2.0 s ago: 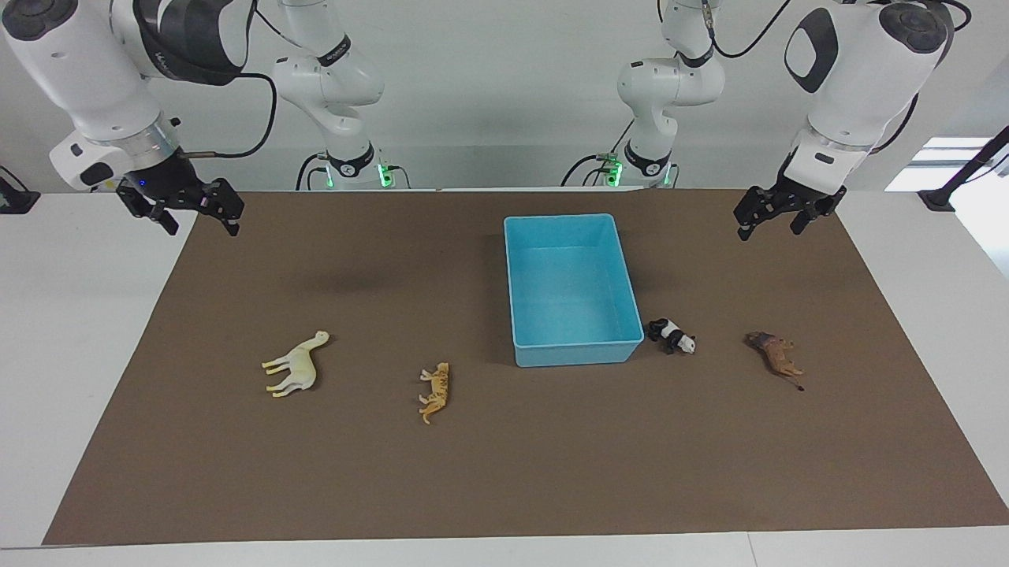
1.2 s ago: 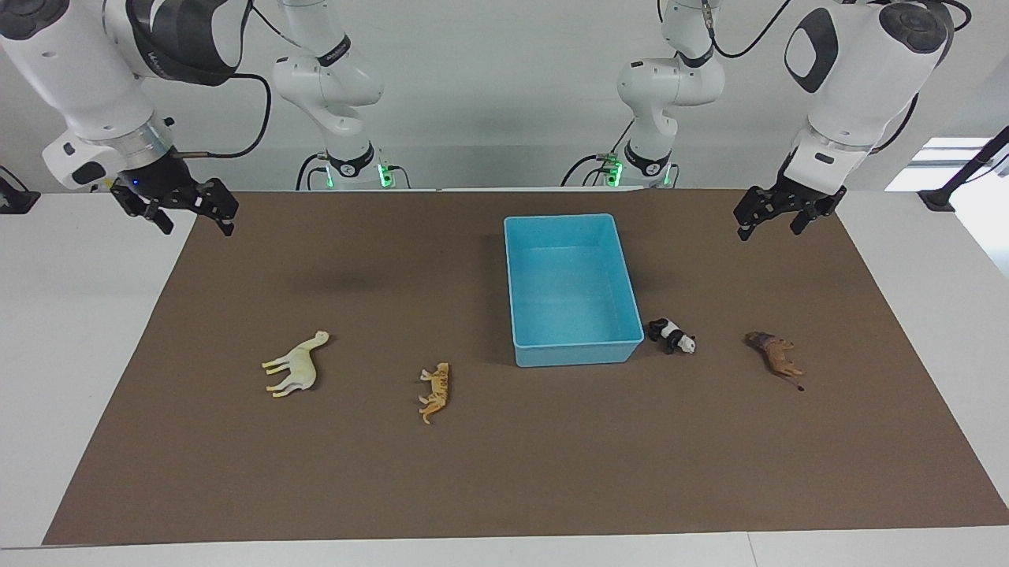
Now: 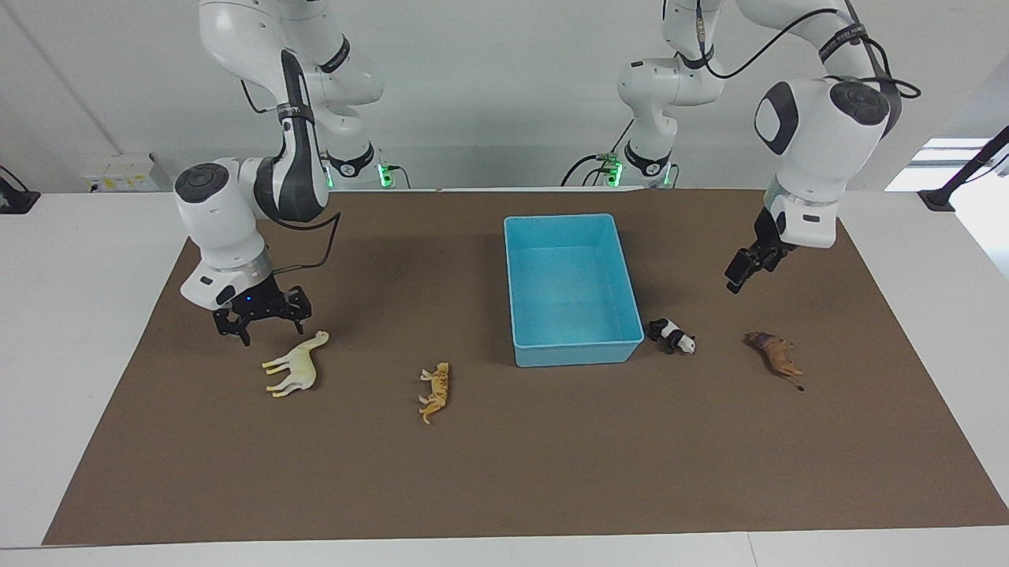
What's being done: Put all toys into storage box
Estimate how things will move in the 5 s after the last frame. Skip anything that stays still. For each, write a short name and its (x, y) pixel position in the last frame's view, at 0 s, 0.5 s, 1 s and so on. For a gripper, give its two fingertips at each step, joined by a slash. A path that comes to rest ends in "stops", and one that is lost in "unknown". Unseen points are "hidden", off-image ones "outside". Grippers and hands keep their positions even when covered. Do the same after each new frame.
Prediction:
cream toy horse: (296, 365) (296, 365) (295, 367) (294, 368) (291, 370) (268, 362) (233, 339) (228, 329) (225, 324) (246, 319) (319, 302)
black and white toy panda: (672, 335) (672, 335) (672, 335) (672, 335) (672, 335) (672, 335) (673, 337) (677, 340) (673, 326) (617, 321) (596, 335)
robot's left gripper: (736, 295)/(765, 273) (729, 359)/(729, 325) (700, 366)/(699, 332) (693, 363)/(693, 330) (689, 364)/(689, 331) (685, 363)/(686, 331) (684, 356)/(684, 343) (698, 357)/(698, 345) (695, 342)/(695, 329) (608, 323)/(614, 308) (647, 327)/(663, 294)
robot's right gripper: (250, 344)/(299, 334) (257, 362)/(305, 351) (269, 371)/(316, 359) (276, 376)/(314, 365) (283, 378)/(304, 371) (251, 365)/(275, 358) (221, 337)/(247, 330) (216, 328)/(242, 321) (217, 328)/(243, 321) (222, 327)/(248, 320) (308, 304)/(334, 301)

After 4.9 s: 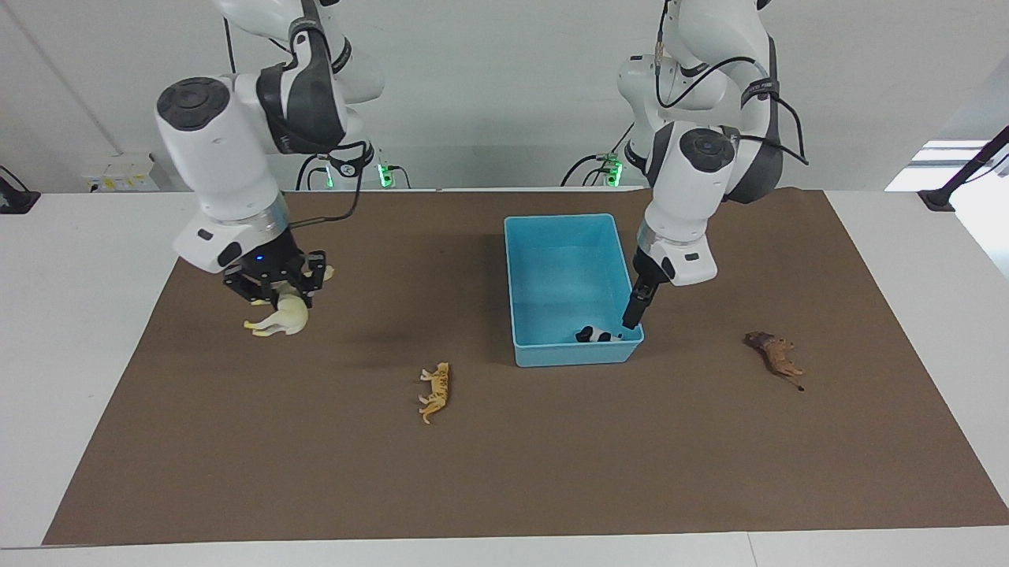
cream toy horse: (290, 309) (423, 277) (540, 279) (554, 297) stops
orange toy tiger: (437, 391) (437, 391) (437, 391) (437, 391) (437, 391) (437, 391) (437, 391) (437, 391) (434, 390) (455, 370) (517, 320)
brown toy lion: (774, 353) (774, 353) (774, 353) (774, 353) (775, 353) (777, 353) (714, 342) (653, 333) (613, 322) (592, 314) (597, 312)
robot's left gripper: (629, 326)/(643, 294) (750, 330)/(777, 306) (767, 338)/(797, 320) (758, 355)/(774, 328) (757, 355)/(770, 332) (761, 350)/(768, 337) (703, 339)/(711, 325) (615, 327)/(624, 312) (584, 314)/(595, 301) (593, 310)/(619, 283) (713, 276)/(753, 257)
robot's right gripper: (276, 311)/(301, 306) (450, 268)/(474, 267) (535, 278)/(555, 278) (534, 287)/(571, 289) (447, 310)/(498, 317) (374, 357)/(426, 362) (401, 380)/(448, 383) (412, 388)/(456, 388) (429, 394)/(446, 394) (430, 381)/(447, 380) (502, 325)/(519, 327)

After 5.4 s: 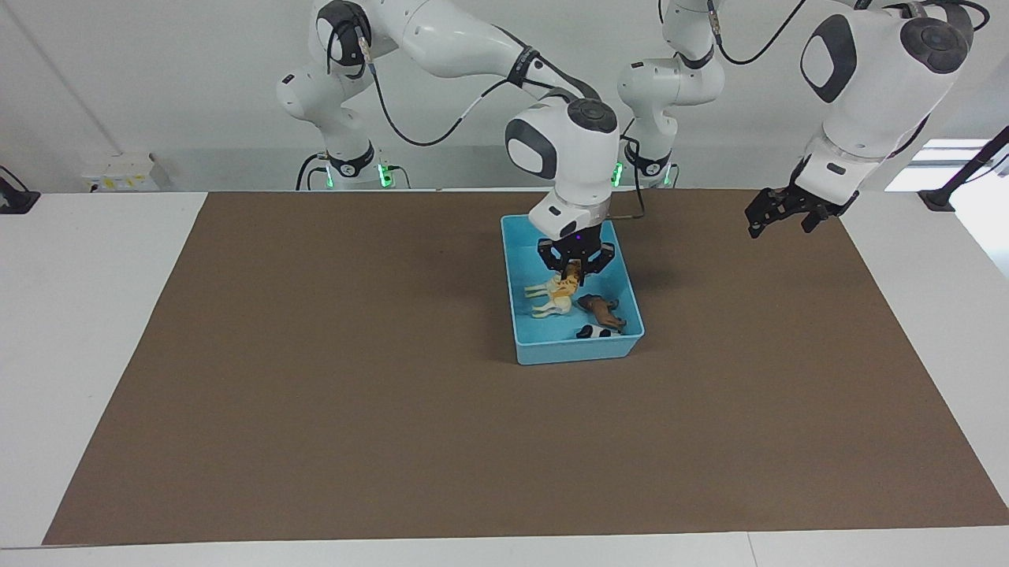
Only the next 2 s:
orange toy tiger: (568, 279) (554, 329) stops
robot's right gripper: (564, 284)/(580, 285) (535, 280)/(581, 288) (398, 284)/(455, 285) (228, 280)/(291, 281) (160, 234)/(219, 237)

